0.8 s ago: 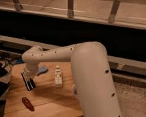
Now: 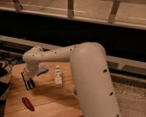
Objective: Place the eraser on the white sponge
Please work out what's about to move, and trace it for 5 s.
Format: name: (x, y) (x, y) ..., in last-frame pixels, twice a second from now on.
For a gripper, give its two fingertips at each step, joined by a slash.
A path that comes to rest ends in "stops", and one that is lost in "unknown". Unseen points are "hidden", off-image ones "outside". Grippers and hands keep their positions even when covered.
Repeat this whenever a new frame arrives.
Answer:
black and white eraser: (28, 81) (30, 79) (32, 77) (33, 76) (35, 74) (37, 72) (38, 70) (40, 69) (42, 67) (42, 67) (41, 66)
robot's right gripper: (28, 79)/(29, 79) (29, 64)/(30, 64) (36, 59)/(37, 59) (36, 62)/(37, 62) (37, 63)/(38, 63) (38, 65)/(39, 65) (41, 65)/(42, 65) (41, 63)/(42, 63) (42, 64)/(43, 64) (42, 65)/(43, 65) (43, 63)/(44, 63)

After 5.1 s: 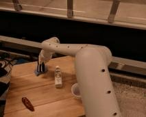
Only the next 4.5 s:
black and white eraser: (41, 65) (40, 67) (41, 67) (41, 68) (41, 68) (41, 69) (41, 69) (41, 69) (42, 70) (42, 71)
robot's right gripper: (42, 63)/(43, 63) (40, 65)/(41, 65) (40, 65)/(43, 65) (41, 66)/(43, 66) (41, 66)/(44, 66) (41, 67)/(44, 67) (39, 68)/(45, 68) (37, 68)/(47, 68) (39, 68)/(46, 68) (35, 69)/(50, 68)

